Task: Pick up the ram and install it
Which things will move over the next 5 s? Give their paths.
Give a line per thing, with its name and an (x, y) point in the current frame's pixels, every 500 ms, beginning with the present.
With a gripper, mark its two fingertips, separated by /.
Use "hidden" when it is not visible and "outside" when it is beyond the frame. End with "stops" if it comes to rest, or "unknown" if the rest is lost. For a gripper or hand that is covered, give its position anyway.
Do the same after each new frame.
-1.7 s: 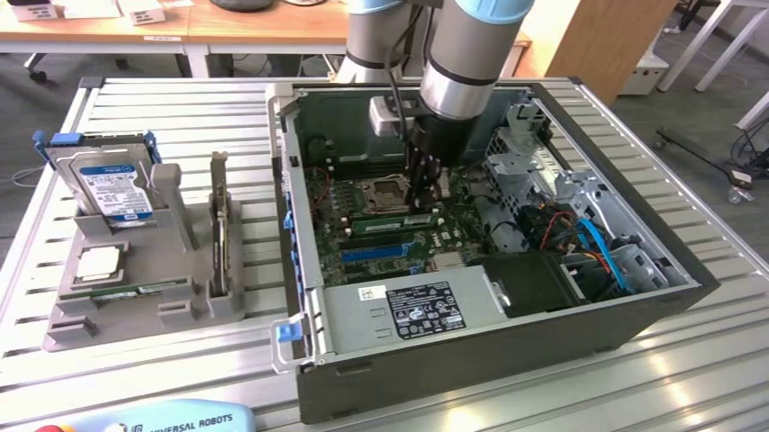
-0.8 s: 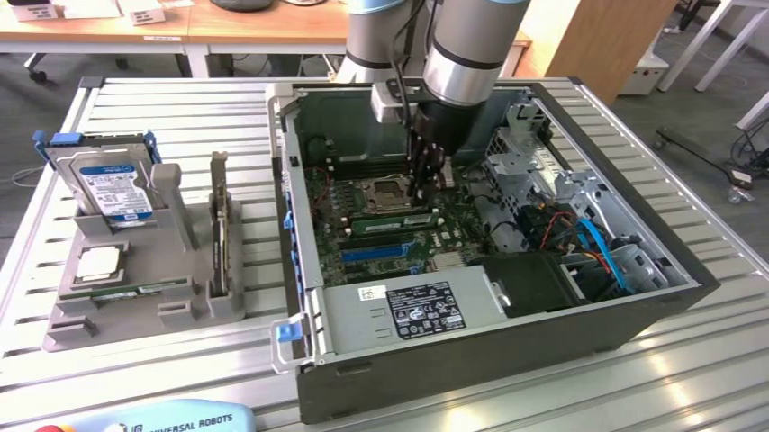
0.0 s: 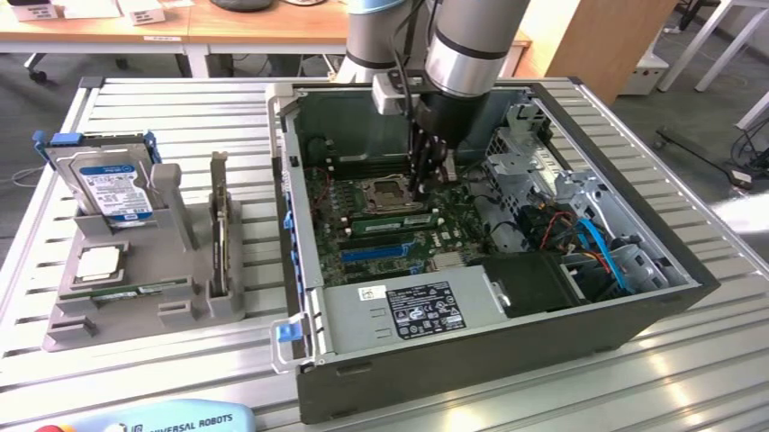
gripper: (415, 190)/(419, 198) (416, 189)/(419, 197) (416, 189)/(419, 197) (416, 189)/(419, 197) (417, 193)/(417, 193) (417, 193)/(417, 193) (423, 193)/(423, 193) (432, 192)/(432, 192) (439, 191)/(439, 191) stops

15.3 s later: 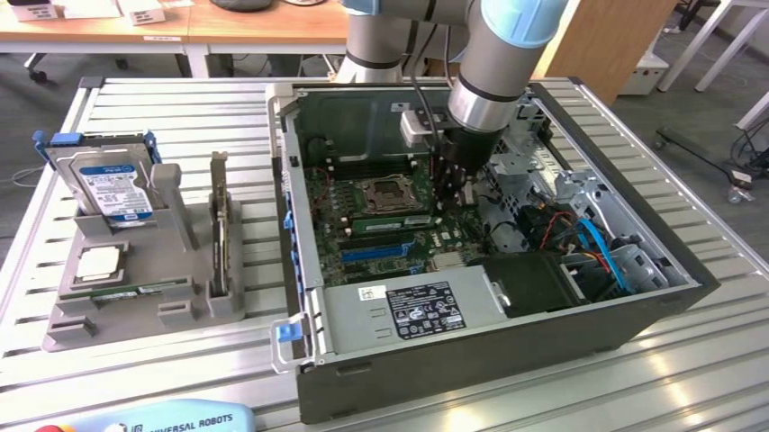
gripper: (436, 213)/(436, 213) (436, 213)/(436, 213) (437, 210)/(437, 210) (438, 207)/(438, 207) (439, 204)/(439, 204) (438, 204)/(438, 204) (431, 205)/(431, 205) (423, 206)/(423, 206) (415, 206)/(415, 207) (406, 207)/(406, 208) (395, 209)/(395, 209)

